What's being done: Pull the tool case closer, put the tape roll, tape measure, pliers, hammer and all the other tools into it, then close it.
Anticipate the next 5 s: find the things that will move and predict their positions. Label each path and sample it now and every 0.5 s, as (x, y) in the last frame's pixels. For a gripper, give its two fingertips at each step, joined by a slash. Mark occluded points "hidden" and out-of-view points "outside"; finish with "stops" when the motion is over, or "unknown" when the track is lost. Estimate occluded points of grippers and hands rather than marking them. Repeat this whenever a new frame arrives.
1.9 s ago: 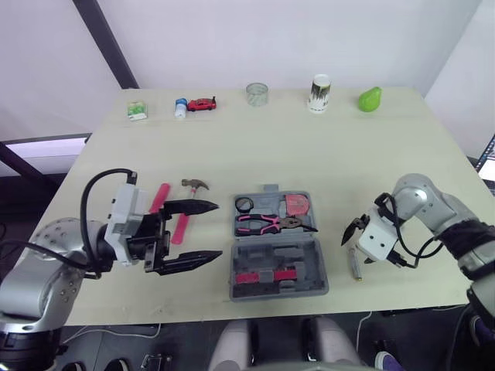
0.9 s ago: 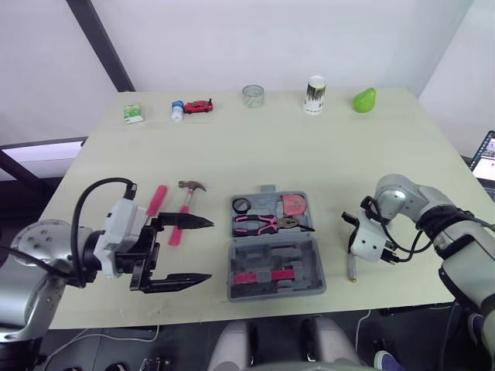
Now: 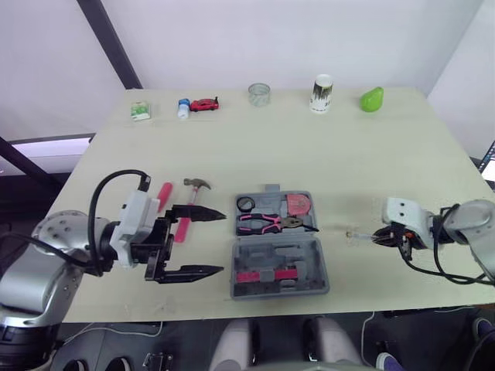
clear voltage tester screwdriver: (370, 237) (365, 235) (361, 233) (359, 233) (359, 232) (359, 229) (360, 225) (336, 229) (296, 238) (273, 243) (266, 246)
left gripper: (227, 216)/(224, 268) (238, 212)/(233, 265) (244, 210)/(237, 263) (240, 211)/(235, 264) (236, 212)/(232, 264) (233, 213)/(229, 264) (230, 214)/(227, 265) (222, 216)/(220, 265) (212, 217)/(211, 264) (197, 223)/(196, 268) (184, 228)/(183, 273)
right gripper: (372, 235)/(372, 240) (366, 234)/(363, 239) (367, 237)/(363, 241) (369, 236)/(363, 244) (363, 228)/(353, 241) (364, 226)/(357, 236) (364, 224)/(360, 231) (341, 228)/(338, 233) (302, 236)/(301, 241) (279, 241)/(278, 246) (268, 243)/(267, 249)

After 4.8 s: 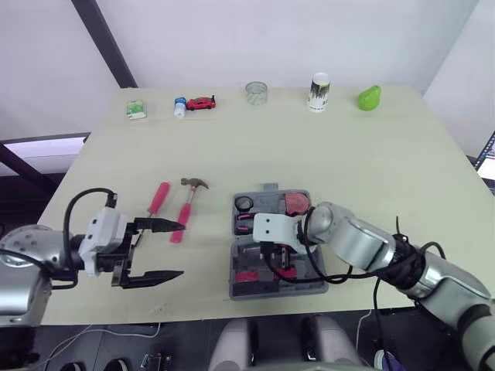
left gripper: (186, 227)/(184, 272) (181, 229)/(181, 274) (182, 229)/(181, 274) (184, 228)/(183, 273) (185, 227)/(184, 272) (187, 226)/(186, 271) (189, 227)/(187, 271) (181, 222)/(188, 259) (139, 242)/(161, 263) (106, 271)/(136, 282) (121, 251)/(152, 260)
right gripper: (271, 243)/(270, 248) (265, 244)/(264, 250) (268, 243)/(268, 248) (269, 243)/(268, 248) (270, 243)/(269, 249) (271, 243)/(270, 249) (266, 241)/(265, 248) (272, 226)/(272, 233) (357, 226)/(349, 234) (446, 254)/(420, 263) (437, 249)/(409, 265)

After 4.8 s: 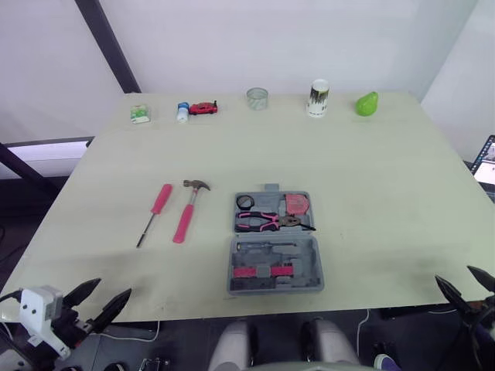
pink-handled hammer: (187, 209) (192, 209) (192, 209) (192, 209) (192, 210) (192, 220) (183, 240) (193, 239) (245, 233) (267, 241) (273, 249)
left gripper: (101, 278)/(131, 288) (151, 210)/(183, 216) (172, 190)/(203, 191) (188, 186)/(214, 190) (192, 189)/(206, 191) (196, 200)/(203, 201) (197, 216)/(204, 218) (220, 218)/(224, 223) (275, 223)/(276, 229) (296, 241)/(295, 247) (303, 253)/(301, 259)
right gripper: (467, 266)/(435, 275) (391, 223)/(371, 249) (347, 184)/(332, 220) (342, 185)/(326, 220) (340, 188)/(325, 223) (339, 192)/(325, 227) (339, 194)/(325, 230) (337, 196)/(324, 231) (346, 202)/(331, 236) (366, 219)/(354, 257) (369, 226)/(361, 267)

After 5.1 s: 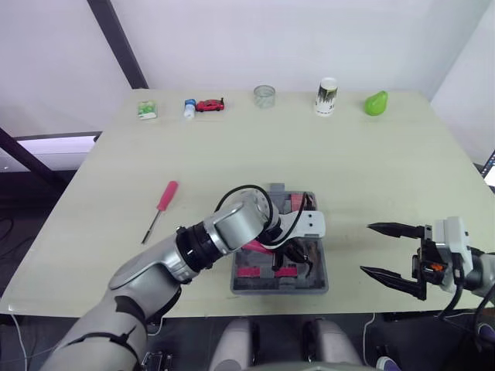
left gripper: (305, 254)/(303, 260) (305, 255)/(304, 261) (305, 251)/(304, 266) (299, 241)/(298, 259) (300, 237)/(300, 247) (287, 234)/(287, 241) (280, 245)/(280, 250) (285, 253)/(285, 258) (285, 255)/(285, 259) (281, 235)/(281, 240) (205, 210)/(215, 219)
right gripper: (367, 226)/(360, 267) (367, 224)/(357, 263) (366, 225)/(355, 264) (364, 224)/(354, 264) (364, 224)/(353, 263) (361, 223)/(351, 262) (362, 225)/(353, 265) (363, 227)/(355, 267) (364, 226)/(355, 267) (364, 217)/(353, 254) (389, 216)/(368, 240)

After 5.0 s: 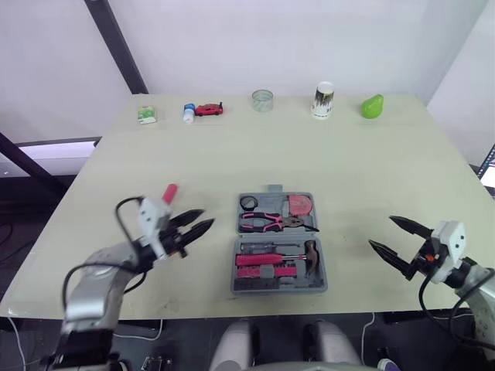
pink-handled screwdriver: (162, 209) (162, 209) (162, 209) (162, 209) (162, 209) (162, 210) (184, 246) (186, 258) stops
left gripper: (205, 210)/(215, 219) (115, 266)/(145, 274) (116, 253)/(147, 260) (134, 224)/(164, 230) (154, 195)/(182, 199) (161, 206)/(169, 206) (183, 240)/(193, 240) (183, 251)/(193, 250) (173, 244)/(203, 241) (186, 224)/(200, 254) (201, 223)/(175, 250)
right gripper: (389, 216)/(368, 240) (427, 246)/(401, 263) (413, 229)/(389, 250) (377, 216)/(361, 245) (343, 210)/(335, 251) (343, 211)/(335, 254) (340, 208)/(332, 250) (337, 213)/(333, 258) (341, 219)/(338, 264) (340, 220)/(337, 264) (342, 215)/(338, 260)

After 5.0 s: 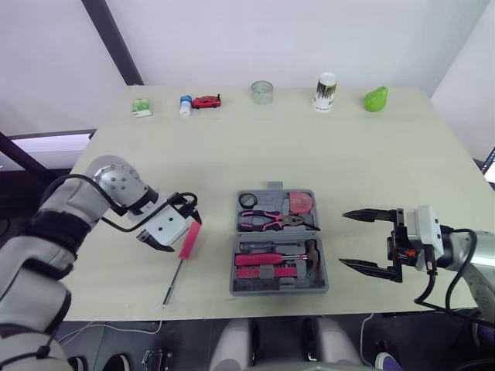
pink-handled screwdriver: (183, 258) (184, 258) (184, 257) (184, 257) (200, 256) (181, 263) (176, 266) (182, 253) (178, 254) (178, 249) (179, 248)
left gripper: (201, 223)/(175, 250) (200, 232)/(169, 246) (201, 240)/(169, 247) (195, 244)/(183, 245) (204, 244)/(193, 247) (182, 253)/(172, 259) (172, 260)/(170, 270) (175, 250)/(183, 260) (172, 254)/(185, 256) (172, 246)/(188, 248) (167, 241)/(199, 241)
right gripper: (342, 215)/(338, 260) (341, 222)/(339, 267) (339, 228)/(339, 275) (339, 225)/(338, 272) (338, 222)/(336, 268) (336, 223)/(334, 269) (334, 223)/(333, 268) (333, 219)/(332, 265) stops

